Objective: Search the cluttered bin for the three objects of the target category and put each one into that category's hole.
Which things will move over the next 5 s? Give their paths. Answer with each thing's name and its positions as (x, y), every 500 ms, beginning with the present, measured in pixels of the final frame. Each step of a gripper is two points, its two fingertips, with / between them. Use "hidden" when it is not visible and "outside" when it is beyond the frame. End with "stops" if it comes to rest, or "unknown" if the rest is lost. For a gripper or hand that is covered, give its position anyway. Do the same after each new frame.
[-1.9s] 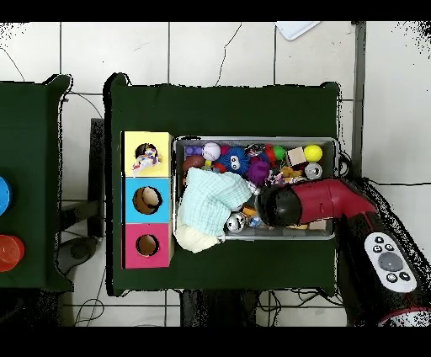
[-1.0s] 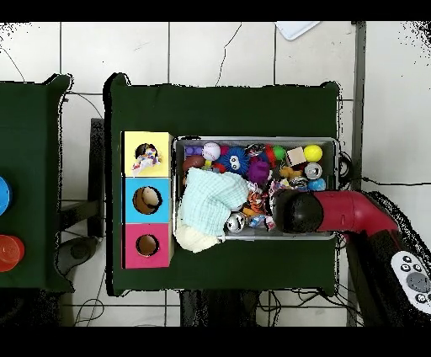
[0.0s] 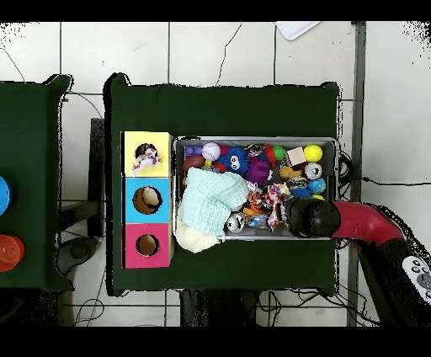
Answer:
gripper: (283, 208)/(285, 207) (284, 206)/(284, 206) (296, 204)/(296, 204) (304, 205)/(304, 205) (285, 202)/(299, 200) (282, 195)/(296, 194) (281, 187)/(296, 185) (282, 176)/(297, 175) (279, 170)/(293, 168) (272, 168)/(286, 167) (272, 169)/(272, 169)

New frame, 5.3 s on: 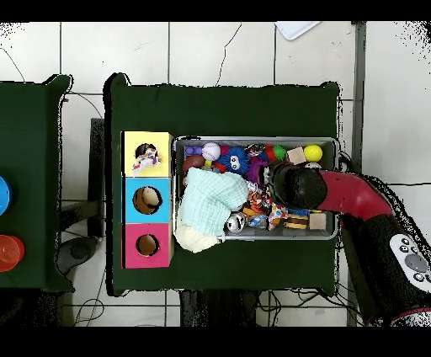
gripper: (271, 168)/(271, 168) (274, 167)/(275, 167) (277, 170)/(291, 168) (281, 179)/(295, 177) (273, 206)/(287, 205) (263, 207)/(275, 205) (260, 207)/(273, 205) (275, 201)/(275, 201) (279, 201)/(279, 201) (288, 208)/(288, 208) (291, 210)/(296, 210)

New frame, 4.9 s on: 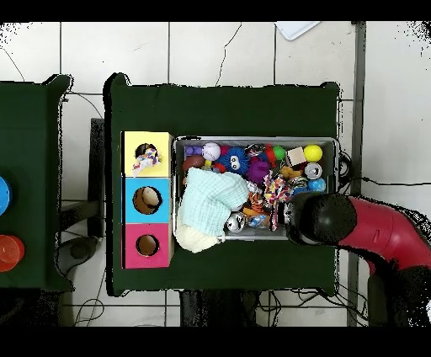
purple spiky ball: (259, 171) (259, 171) (259, 171) (259, 171) (259, 171) (259, 171) (259, 171) (259, 171) (259, 171) (261, 173) (266, 176)
gripper: (294, 212)/(294, 212) (283, 197)/(298, 197) (278, 181)/(292, 180) (272, 178)/(286, 177) (267, 181)/(279, 180) (271, 182)/(271, 182) (270, 186)/(270, 186) (263, 187)/(276, 185) (264, 189)/(277, 187) (264, 194)/(276, 192) (273, 195)/(273, 195)

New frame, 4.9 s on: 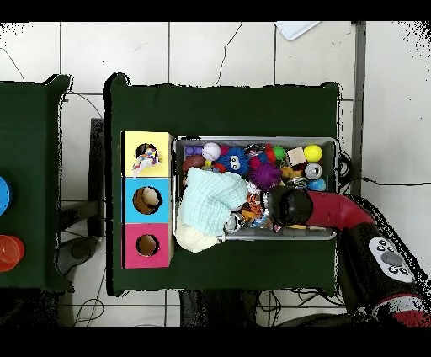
colorful patterned wrapper: (278, 206) (277, 205) (279, 207) (279, 205) hidden hidden hidden hidden hidden (139, 158) (140, 158)
gripper: (272, 195)/(274, 195) (276, 194)/(276, 194) (288, 204)/(288, 204) (286, 201)/(286, 201) (247, 182)/(247, 182) (206, 179)/(206, 179) (183, 185)/(183, 185) (170, 170)/(170, 170) (143, 150)/(143, 150) (122, 141)/(122, 141) (139, 146)/(139, 146)

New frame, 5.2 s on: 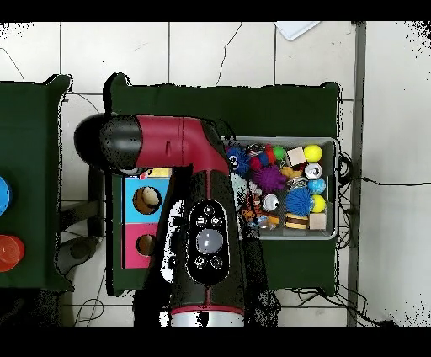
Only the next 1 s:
gripper: (152, 148)/(152, 148) (157, 158)/(157, 158) (153, 161)/(153, 161)

